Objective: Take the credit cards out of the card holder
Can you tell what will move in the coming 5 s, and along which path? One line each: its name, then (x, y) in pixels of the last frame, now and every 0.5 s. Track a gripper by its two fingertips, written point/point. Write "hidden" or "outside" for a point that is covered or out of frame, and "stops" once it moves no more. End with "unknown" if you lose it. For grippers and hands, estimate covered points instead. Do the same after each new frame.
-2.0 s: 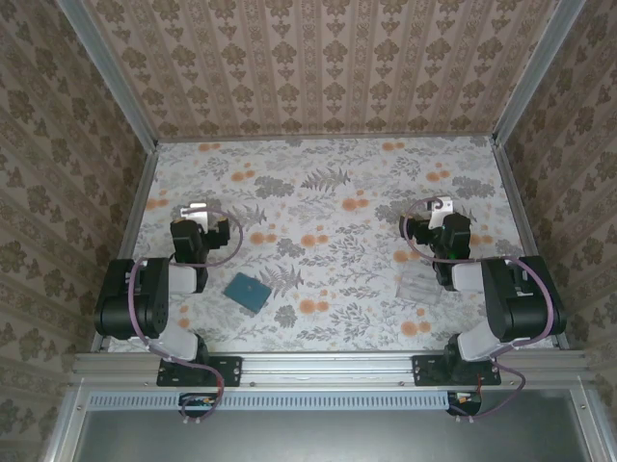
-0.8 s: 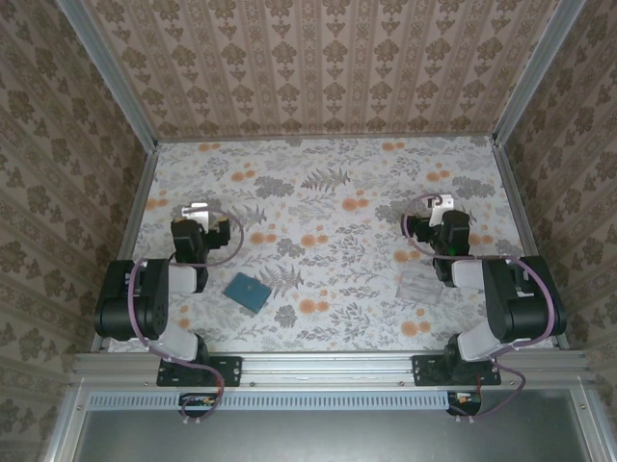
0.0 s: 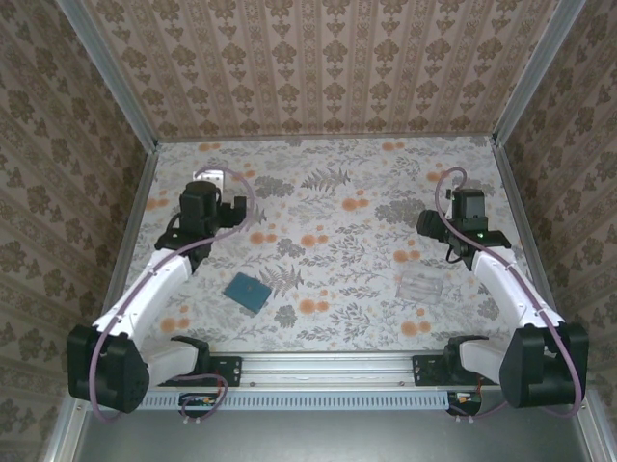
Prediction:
clear plastic tray: (420, 285) (420, 285) (420, 285) (420, 285) (419, 284) (402, 267) (363, 246) (352, 240) (348, 237) (344, 234) (343, 234)
robot's left gripper: (199, 197)/(236, 199) (200, 216)/(237, 218) (184, 232)/(220, 228) (184, 232)/(220, 228) (183, 232)/(219, 228) (184, 232)/(220, 228) (186, 232)/(222, 229) (187, 234)/(223, 230) (188, 234)/(223, 230) (189, 234)/(224, 231) (206, 244)/(240, 240)
robot's right gripper: (425, 220)/(451, 226) (419, 255)/(429, 259) (404, 266)/(412, 267) (401, 266)/(407, 268) (400, 267)/(403, 267) (384, 252)/(384, 252) (344, 232)/(344, 232) (327, 226)/(328, 226) (324, 223)/(326, 223) (324, 223)/(329, 223) (319, 219)/(329, 219)

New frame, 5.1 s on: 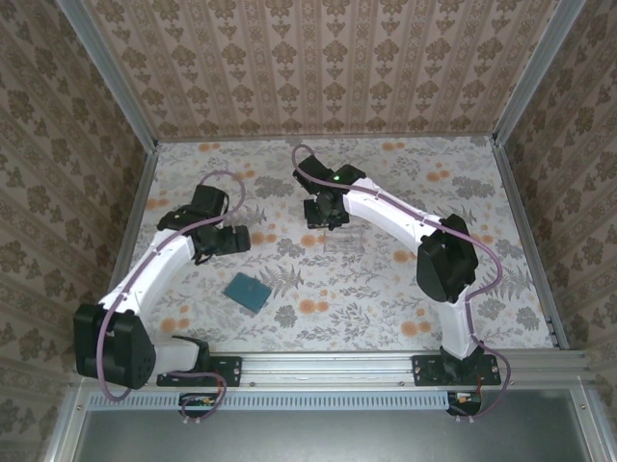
teal card holder: (248, 293) (248, 293) (248, 293) (258, 294) (307, 294) (335, 295) stops
robot's left gripper: (208, 249)/(241, 243) (221, 292)/(251, 275) (234, 302)/(258, 280) (240, 298)/(261, 283) (293, 292)/(317, 288) (323, 293)/(350, 293) (314, 281)/(345, 281) (288, 283)/(309, 277) (291, 283)/(302, 278) (291, 283)/(302, 279) (298, 286)/(309, 282)
robot's right gripper: (316, 223)/(326, 222) (321, 235)/(332, 234) (325, 238)/(337, 236) (329, 240)/(341, 238) (348, 242)/(360, 241) (373, 240)/(385, 240) (374, 244)/(386, 244) (361, 274)/(373, 273) (342, 294)/(353, 293) (336, 294)/(349, 292) (338, 293)/(346, 292)

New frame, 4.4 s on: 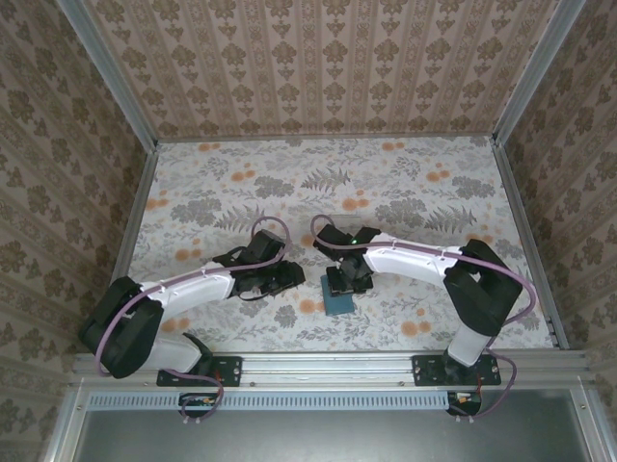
robot's left gripper: (290, 284)/(301, 279) (294, 285)/(304, 281) (319, 288)/(326, 285) (321, 289)/(327, 287) (315, 289)/(322, 286) (313, 286)/(320, 284) (312, 285)/(319, 283) (311, 284)/(320, 282) (320, 281)/(329, 280) (327, 280)/(340, 281) (324, 283)/(348, 288)
robot's right gripper: (337, 293)/(349, 291) (337, 293)/(347, 292) (342, 291)/(342, 291) (343, 287)/(345, 287) (351, 286)/(362, 285) (337, 288)/(360, 285) (339, 290)/(361, 288) (354, 287)/(369, 286) (370, 290)/(373, 290) (370, 295)/(370, 295) (369, 295)/(369, 295)

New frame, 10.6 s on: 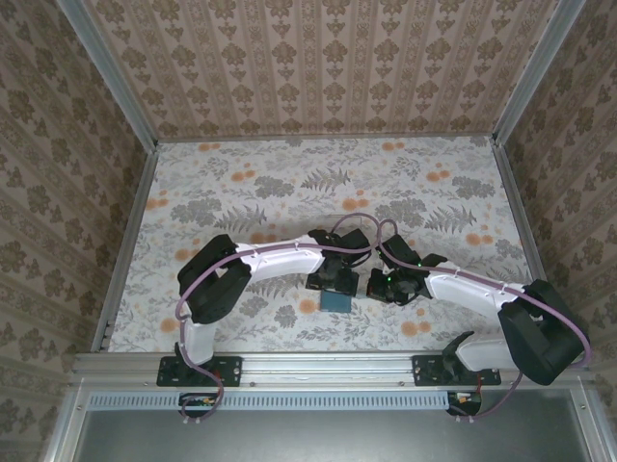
robot's left gripper: (320, 286)/(346, 290) (314, 280)/(340, 284) (305, 278)/(326, 281) (296, 285)/(305, 286) (290, 290)/(301, 290) (288, 291)/(303, 292) (286, 286)/(302, 287) (304, 274)/(317, 274) (331, 279)/(340, 279) (322, 290)/(328, 289) (323, 290)/(328, 289)
robot's right gripper: (370, 294)/(370, 294) (371, 293)/(371, 293) (372, 293)/(372, 293) (374, 293)/(374, 293) (376, 292)/(376, 292) (377, 293)/(379, 293) (380, 289)/(386, 290) (371, 284)/(375, 285) (360, 288)/(362, 288) (353, 289)/(356, 290) (348, 293)/(354, 295)

